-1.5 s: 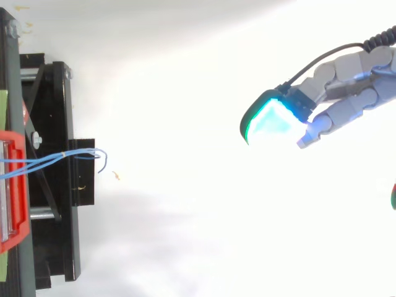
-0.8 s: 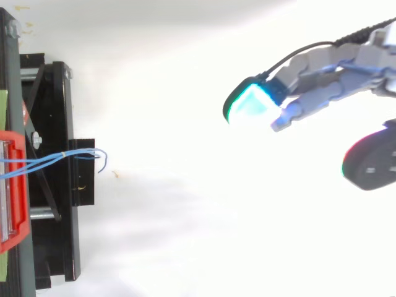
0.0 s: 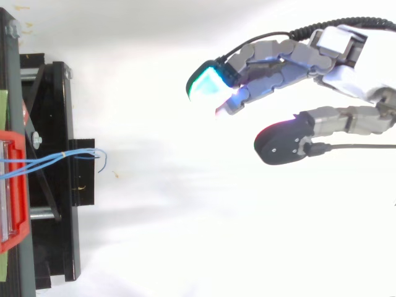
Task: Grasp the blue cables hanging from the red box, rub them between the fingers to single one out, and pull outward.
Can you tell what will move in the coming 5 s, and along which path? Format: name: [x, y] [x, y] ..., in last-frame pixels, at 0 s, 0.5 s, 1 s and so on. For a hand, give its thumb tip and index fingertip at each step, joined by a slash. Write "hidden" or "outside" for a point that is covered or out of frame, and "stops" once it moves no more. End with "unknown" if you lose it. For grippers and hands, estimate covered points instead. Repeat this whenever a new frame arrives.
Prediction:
blue cables: [53, 160] [53, 160] [53, 160] [53, 160] [53, 160] [55, 161] [57, 163] [58, 165] [56, 167] [61, 168] [62, 160]
robot hand: [255, 142]/[198, 104] [213, 147]/[164, 109] [171, 153]/[130, 114] [129, 158]/[96, 119] [94, 167]/[58, 127] [84, 177]/[55, 144] [81, 186]/[60, 162] [78, 194]/[63, 180] [71, 198]/[58, 196] [77, 202]/[65, 201] [80, 194]/[70, 186]

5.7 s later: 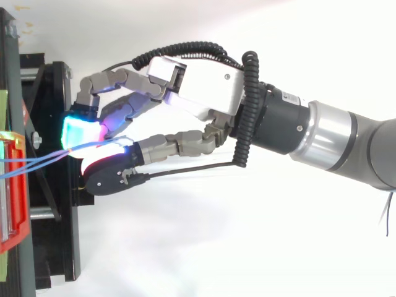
blue cables: [64, 155] [64, 160] [65, 166] [65, 171] [67, 174] [69, 174] [68, 177] [67, 180] [68, 182] [70, 183] [71, 184]
robot hand: [83, 170]/[76, 157] [76, 178]/[70, 167] [70, 185]/[64, 178] [73, 196]/[66, 188] [82, 204]/[75, 194] [77, 202]/[74, 196] [71, 202]/[72, 199] [66, 202]/[69, 203] [66, 204]/[69, 205] [71, 209]/[70, 206] [79, 217]/[74, 206]

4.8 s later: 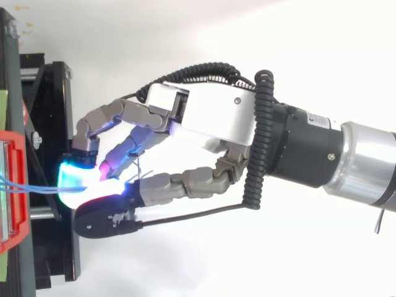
blue cables: [71, 184] [71, 184] [74, 178] [85, 181] [81, 180] [77, 178] stops
robot hand: [74, 212]/[71, 207] [85, 226]/[79, 206] [75, 206]/[79, 206] [87, 212]/[86, 204] [83, 203]/[87, 202] [79, 195]/[88, 200] [89, 208]/[93, 202] [99, 221]/[98, 203] [104, 221]/[101, 202] [107, 219]/[103, 201] [110, 217]/[105, 200]

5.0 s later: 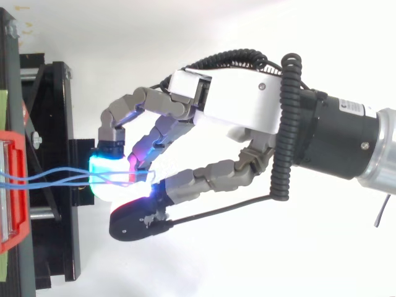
blue cables: [77, 178] [84, 177] [87, 181] [85, 181] [82, 183] [82, 184] [88, 181] [88, 185] [86, 182] [87, 181] [83, 184]
robot hand: [110, 217]/[105, 200] [101, 212]/[103, 200] [91, 197]/[102, 198] [97, 205]/[104, 199] [107, 215]/[104, 200] [109, 213]/[102, 200] [94, 200]/[101, 198] [91, 195]/[100, 196] [94, 199]/[100, 195] [96, 201]/[100, 194] [104, 209]/[102, 194]

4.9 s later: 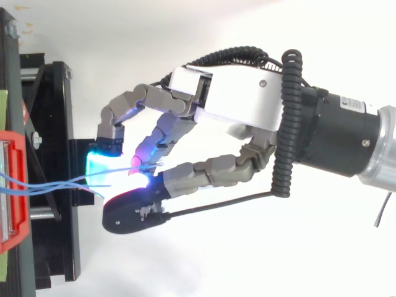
blue cables: [82, 184] [84, 183] [90, 180] [86, 180] [88, 182] [91, 183] [89, 183] [86, 178] [79, 167] [73, 159] [76, 165]
robot hand: [103, 208]/[101, 194] [108, 213]/[104, 195] [97, 198]/[104, 194] [99, 200]/[105, 195] [109, 208]/[110, 195] [106, 190]/[119, 191] [104, 189]/[118, 189] [104, 194]/[115, 189] [103, 192]/[113, 187] [102, 189]/[111, 186] [101, 186]/[111, 183]

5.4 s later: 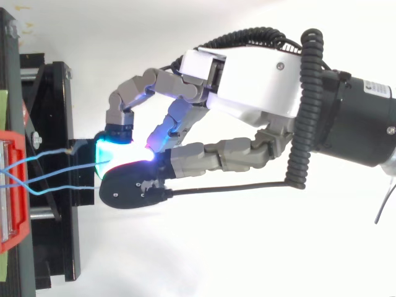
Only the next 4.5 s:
blue cables: [77, 170] [77, 165] [76, 159] [78, 159] [78, 164] [81, 163] [81, 157] [80, 153] stops
robot hand: [100, 183]/[110, 181] [102, 180]/[112, 178] [105, 176]/[116, 173] [110, 176]/[121, 172] [115, 182]/[125, 179] [110, 175]/[120, 173] [115, 160]/[122, 155] [114, 147]/[122, 145] [111, 140]/[121, 143] [112, 143]/[124, 144]

